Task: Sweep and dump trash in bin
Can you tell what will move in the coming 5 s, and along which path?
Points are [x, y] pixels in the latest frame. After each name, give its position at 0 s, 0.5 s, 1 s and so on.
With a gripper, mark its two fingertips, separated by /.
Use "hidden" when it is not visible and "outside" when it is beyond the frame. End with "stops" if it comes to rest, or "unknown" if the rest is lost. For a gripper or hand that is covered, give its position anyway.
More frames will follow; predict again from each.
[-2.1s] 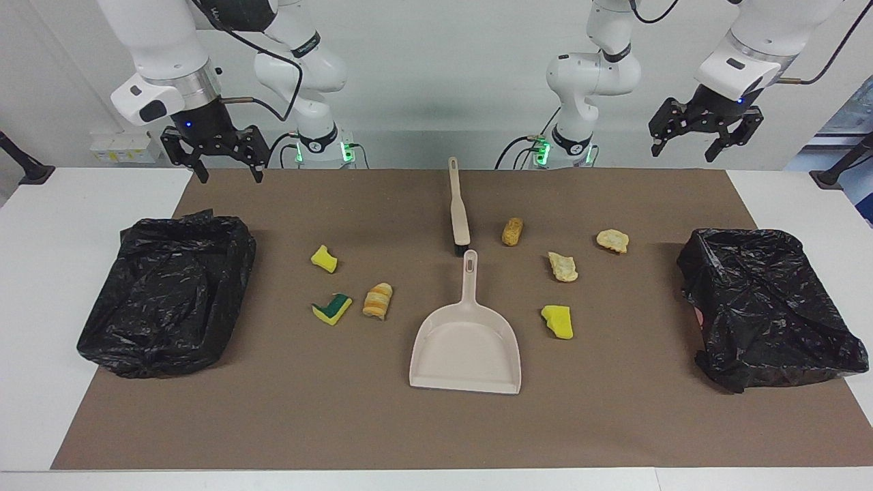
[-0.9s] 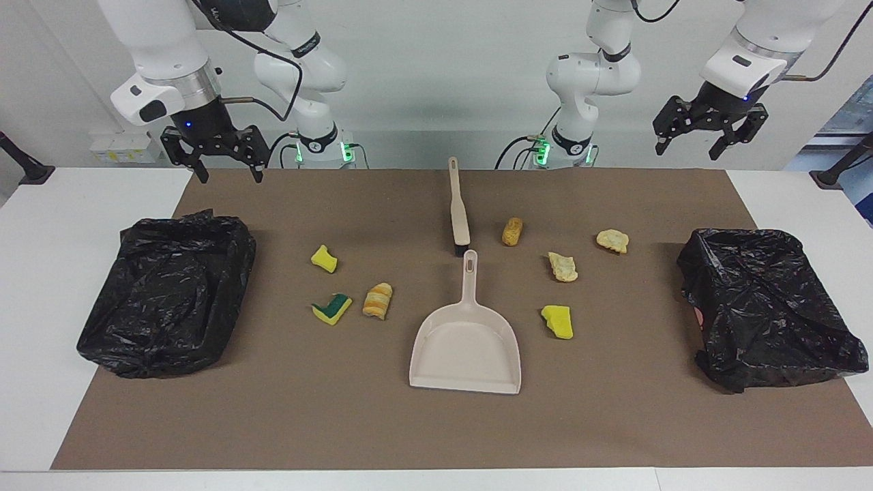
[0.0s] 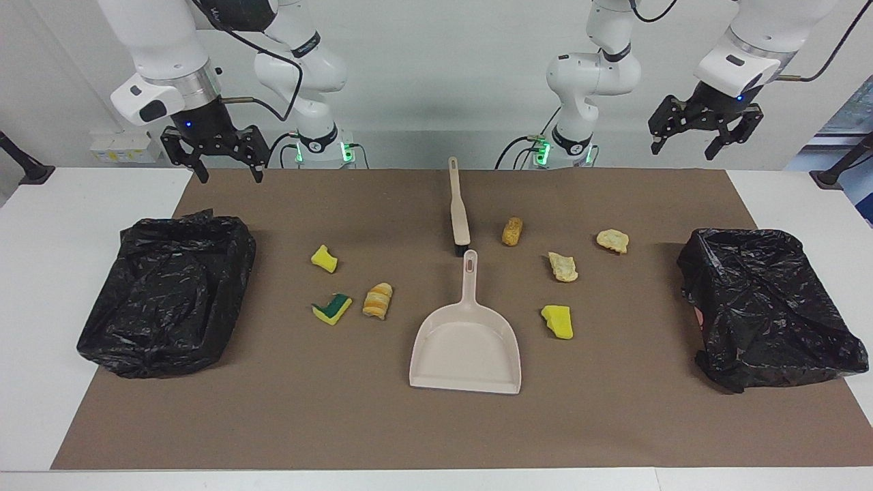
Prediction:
beige dustpan: [465, 341] [465, 341] [465, 341] [465, 341] [465, 341] [465, 341] [465, 341] [465, 341] [457, 340] [441, 337] [421, 332]
robot's left gripper: [657, 151]/[707, 156] [656, 151]/[706, 156] [575, 169]/[623, 175] [500, 178]/[541, 184] [456, 178]/[492, 184] [441, 178]/[471, 184] [439, 178]/[469, 183] [440, 177]/[464, 181] [445, 177]/[463, 180] [450, 178]/[459, 179] [474, 171]/[484, 172]
robot's right gripper: [207, 180]/[257, 180] [206, 180]/[257, 180] [202, 178]/[251, 178] [249, 211]/[297, 206] [336, 251]/[380, 246] [403, 272]/[442, 272] [444, 276]/[483, 277] [448, 283]/[482, 284] [457, 284]/[480, 284] [455, 281]/[468, 281] [392, 265]/[406, 262]

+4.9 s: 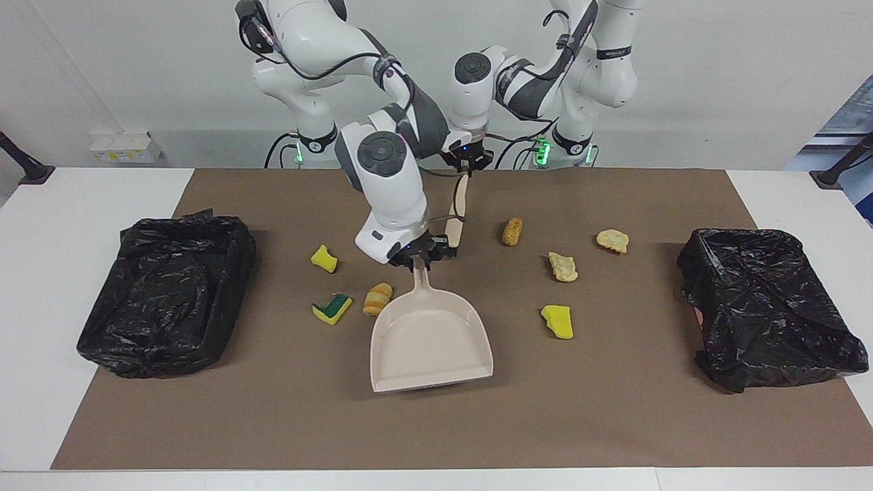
beige dustpan: [430, 336] [403, 320] [436, 289] [436, 263] [438, 246] [435, 242] [436, 246] [439, 250] stops
beige hand brush: [457, 214] [524, 218] [614, 226] [640, 219] [621, 228] [571, 240] [535, 243] [510, 241] [492, 238] [474, 224] [496, 213]
croissant piece: [612, 240] [612, 240] [612, 240] [612, 240] [607, 241] [555, 251] [516, 253] [492, 250] [478, 247] [457, 250] [454, 249]
croissant piece: [562, 266] [562, 266] [562, 266] [562, 266] [561, 267] [552, 274] [519, 276] [493, 274] [477, 273] [449, 273] [445, 273]
robot's left gripper: [461, 174]/[471, 175] [533, 172]/[543, 171] [589, 182]/[599, 178] [606, 181]/[615, 176] [575, 194]/[583, 190] [529, 206]/[538, 203] [515, 205]/[525, 204] [502, 203]/[511, 204] [462, 192]/[472, 194] [471, 176]/[480, 176] [488, 166]/[497, 163]
robot's right gripper: [410, 270]/[424, 268] [365, 263]/[378, 257] [387, 241]/[398, 233] [381, 233]/[389, 224] [378, 231]/[381, 220] [376, 233]/[379, 223] [381, 240]/[383, 230] [382, 247]/[384, 237] stops

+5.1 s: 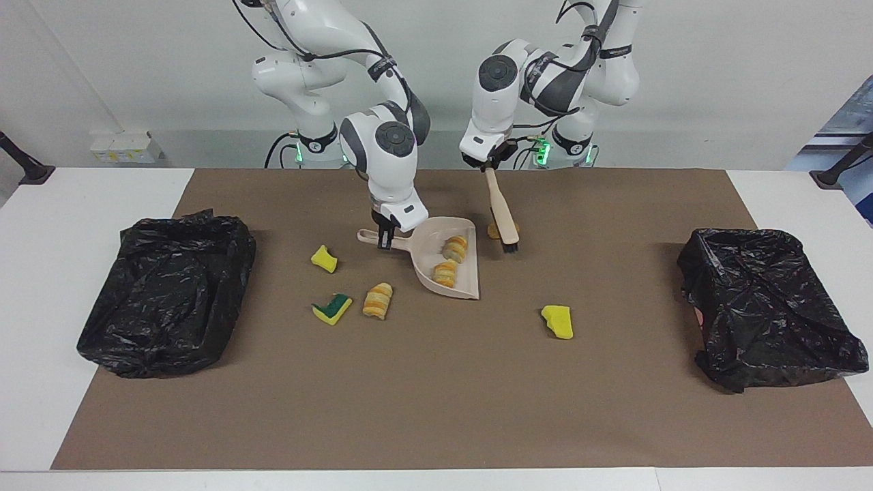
beige hand brush: [501, 211] [521, 206] [501, 220] [465, 236] [491, 256] [517, 275] [546, 296] [566, 306] [518, 274] [491, 247] [505, 228]
brown bread roll: [503, 229] [503, 229] [486, 234] [445, 240] [446, 240] [447, 240] [447, 240] [447, 240] [447, 240] [444, 238] [440, 237]
croissant piece: [454, 248] [454, 248] [453, 248] [428, 245] stops
yellow sponge piece: [558, 321] [558, 321] [558, 321] [558, 321] [558, 321] [558, 321] [557, 320] [542, 305] [503, 271] [472, 259] [465, 255]
robot's left gripper: [490, 165]/[499, 162] [488, 177]/[495, 172] [459, 192]/[467, 190] [445, 195]/[455, 194] [484, 212]/[495, 211] [557, 259]/[568, 260] [589, 269]/[600, 273] [566, 252]/[576, 257] [496, 209]/[504, 214] [478, 197]/[488, 201] [508, 175]/[518, 177]

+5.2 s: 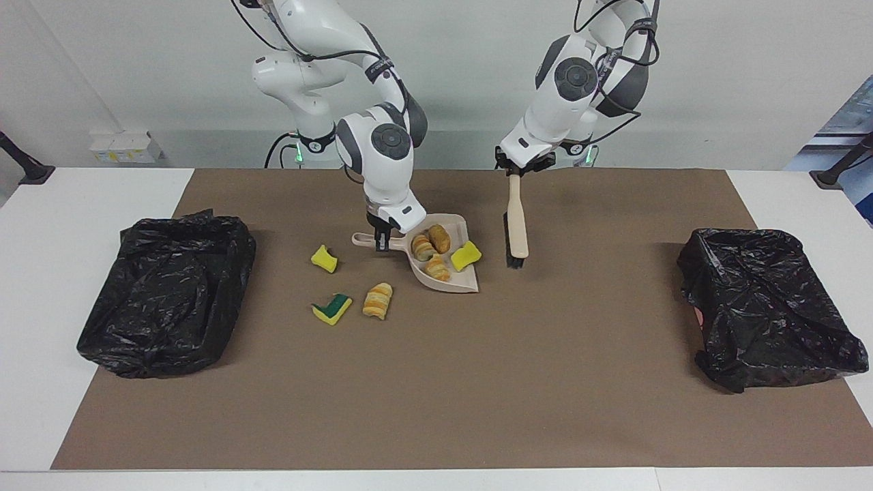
beige dustpan: [438, 251] [432, 252] [420, 251] [389, 245] [331, 239] [215, 238] [137, 242] [108, 251] [89, 245] [125, 243] [181, 253]
beige hand brush: [516, 222] [504, 212] [478, 195] [468, 188] stops
brown bread roll: [438, 237] [433, 239] [421, 237] [392, 229] [336, 221] [228, 219] [162, 222] [177, 237] [208, 242] stops
croissant piece: [421, 247] [417, 248] [405, 247] [375, 241] [318, 236] [205, 231] [133, 232] [145, 248] [175, 262] stops
croissant piece: [436, 269] [431, 270] [420, 269] [391, 264] [331, 259] [208, 258] [130, 263] [131, 291] [156, 307] [172, 297] [180, 292]
yellow sponge piece: [465, 255] [459, 256] [447, 253] [416, 245] [355, 239] [237, 241] [165, 248] [157, 272] [155, 292] [149, 297] [149, 297]
robot's left gripper: [509, 174]/[519, 175] [496, 171]/[506, 171] [462, 156]/[471, 156] [460, 154]/[468, 154] [457, 154]/[466, 153] [451, 159]/[474, 157] [466, 173]/[501, 175] [536, 182]/[576, 187] [600, 161]/[645, 166] [624, 159]/[671, 164] [651, 161]/[700, 165]
robot's right gripper: [381, 253]/[381, 242] [374, 254]/[375, 244] [360, 257]/[360, 247] [311, 251]/[311, 239] [230, 248]/[233, 235] [126, 229]/[133, 217] [38, 220]/[47, 208] [8, 219]/[19, 207] outside/[4, 196] [27, 195]/[39, 184] [133, 210]/[147, 201]

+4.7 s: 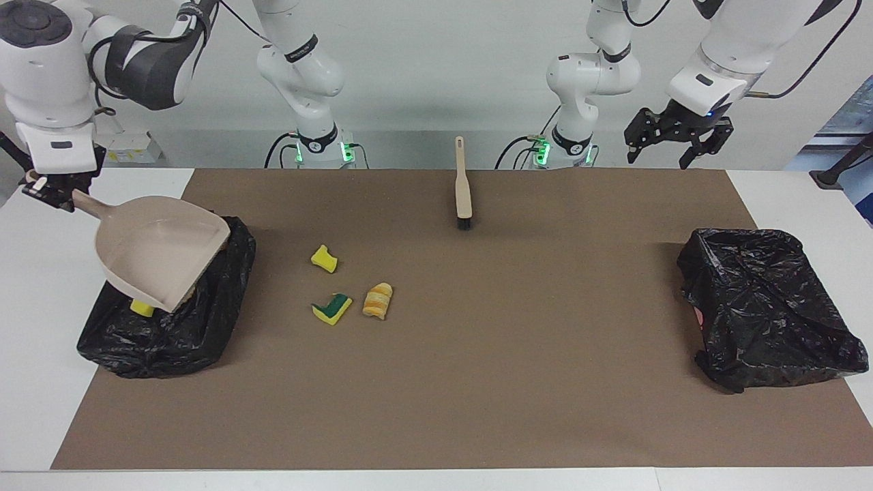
beige dustpan: [157, 245] [200, 259] [280, 293] [350, 314] [435, 324] [447, 330] stops
robot's left gripper: [634, 160]/[683, 165] [668, 161]/[717, 165] [668, 160]/[718, 164] [666, 160]/[715, 164] [668, 160]/[718, 164] [668, 160]/[718, 164] [668, 160]/[718, 164] [668, 160]/[717, 164] [626, 172]/[677, 181] [529, 222]/[574, 232] [451, 264]/[492, 270]
robot's right gripper: [68, 208]/[81, 197] [184, 214]/[198, 206] [271, 231]/[286, 228] [373, 251]/[387, 251] [436, 265]/[449, 265] [448, 275]/[463, 275] [443, 253]/[482, 251] [439, 206]/[477, 205] [441, 183]/[476, 182] [446, 167]/[477, 165] [447, 165]/[472, 163]

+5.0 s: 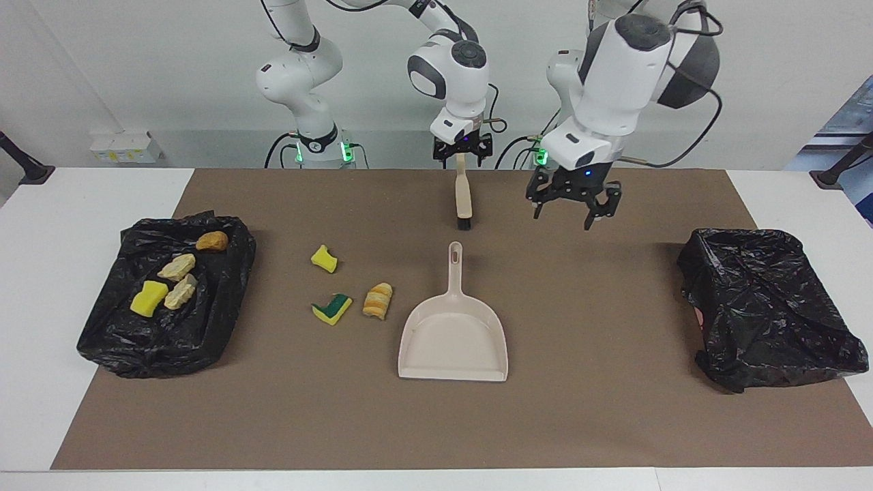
beige dustpan: [453, 333] [453, 333] [452, 334] [454, 336] [462, 329] [466, 318] [467, 309] [464, 300] [458, 295] [453, 285] [452, 278]
beige hand brush: [462, 190] [462, 190] [462, 190] [462, 190] [451, 188] [417, 193] [360, 222] [302, 264] [311, 286] [356, 289] [402, 280]
green and yellow sponge: [331, 308] [331, 308] [331, 308] [331, 308] [331, 308] [331, 308] [331, 308] [331, 308] [344, 308] [377, 305] [428, 292]
croissant piece: [378, 300] [378, 300] [378, 300] [378, 300] [378, 300] [378, 300] [378, 300] [378, 300] [378, 300] [397, 292] [439, 267]
robot's left gripper: [451, 265]/[491, 271] [437, 280]/[475, 285] [443, 283]/[470, 286] [451, 287]/[464, 288] [473, 276]/[486, 278] [496, 270]/[506, 278] [510, 271]/[517, 281] [508, 274]/[512, 285] [503, 272]/[507, 283] [496, 260]/[500, 271] [498, 257]/[501, 267]
robot's right gripper: [447, 165]/[472, 163] [451, 165]/[469, 164] [452, 165]/[467, 165] [455, 166]/[463, 165] [451, 164]/[460, 164] [403, 161]/[412, 162] [331, 200]/[341, 199] [283, 233]/[293, 233] [300, 255]/[311, 254] [359, 253]/[369, 252] [406, 240]/[415, 238]

